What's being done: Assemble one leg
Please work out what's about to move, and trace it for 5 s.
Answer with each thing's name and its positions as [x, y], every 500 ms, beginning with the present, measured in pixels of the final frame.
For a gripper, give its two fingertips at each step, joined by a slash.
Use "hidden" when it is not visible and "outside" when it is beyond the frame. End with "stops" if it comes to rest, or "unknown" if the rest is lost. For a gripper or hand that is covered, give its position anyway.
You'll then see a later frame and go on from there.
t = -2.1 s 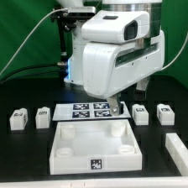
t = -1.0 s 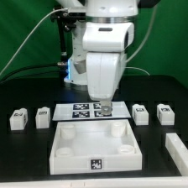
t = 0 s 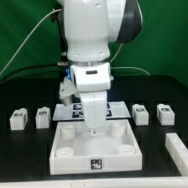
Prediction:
white square tabletop: [95, 147] [96, 147] [99, 148] [109, 152] [132, 157] [135, 159] stops
gripper: [94, 133]/[91, 120] [92, 127]/[92, 126] [92, 127]/[92, 126] [100, 131]/[100, 130] [124, 137]/[124, 135] [126, 139]/[126, 137] [127, 142]/[125, 134] [127, 147]/[124, 131] [127, 146]/[124, 130] [139, 113]/[150, 102] [149, 109]/[172, 102]

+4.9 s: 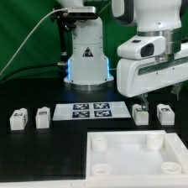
white table leg with tags: [166, 115] [166, 115] [166, 115] [166, 115] [166, 115] [166, 115] [167, 115] [165, 110] [160, 99] [155, 88] [158, 92]
gripper: [150, 109]/[172, 102] [155, 112]/[182, 108] [156, 109]/[182, 106] [154, 107]/[181, 105] [155, 112]/[181, 111] [157, 114]/[178, 113] [162, 114]/[173, 113] [161, 114]/[172, 113] [149, 84]/[162, 82] [148, 84]/[163, 82] [156, 53]/[175, 51]

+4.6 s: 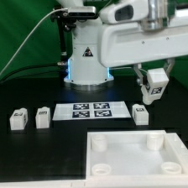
white table leg with tags: [154, 86] [159, 94] [164, 102] [168, 110] [172, 125] [175, 140] [174, 141] [173, 148] [173, 148] [172, 147] [172, 147]
gripper: [145, 82]/[159, 80] [154, 54]/[172, 52] [149, 61]/[168, 59] [157, 105]/[175, 103] [163, 126]/[181, 123] [165, 137]/[182, 134] [164, 135]/[181, 132] [162, 144]/[179, 141] [162, 144]/[179, 141] [152, 147]/outside [151, 147]/outside

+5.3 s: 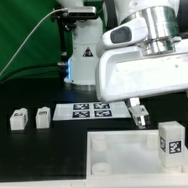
gripper: [150, 128]/outside [149, 134]/outside [155, 134]/outside [165, 133]/[183, 128] [166, 133]/[186, 131] [169, 130]/[186, 134] [170, 132]/[182, 140] [165, 129]/outside [158, 132]/outside [149, 149]/outside [160, 144]/[180, 141]

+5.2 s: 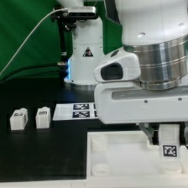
white table leg with tags: [170, 149] [170, 149] [172, 150] [172, 150] [172, 150] [171, 150] [170, 150] [173, 150] stops
gripper: [160, 144]/[180, 143] [159, 140]/[171, 147] [164, 138]/[174, 148] [155, 134]/outside [149, 148]/outside [162, 145]/[181, 145] [161, 142]/[175, 148] [171, 141]/[176, 150] [163, 135]/outside [154, 141]/outside [158, 143]/outside

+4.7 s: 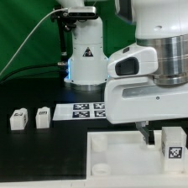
gripper: [155, 143]/outside [164, 141]/outside [166, 139]/[183, 145] [169, 139]/[174, 148] [169, 134]/[182, 150] [159, 138]/outside [152, 145]/outside [162, 144]/[182, 145] [162, 143]/[177, 148] [169, 141]/[173, 150] [172, 140]/[170, 150]

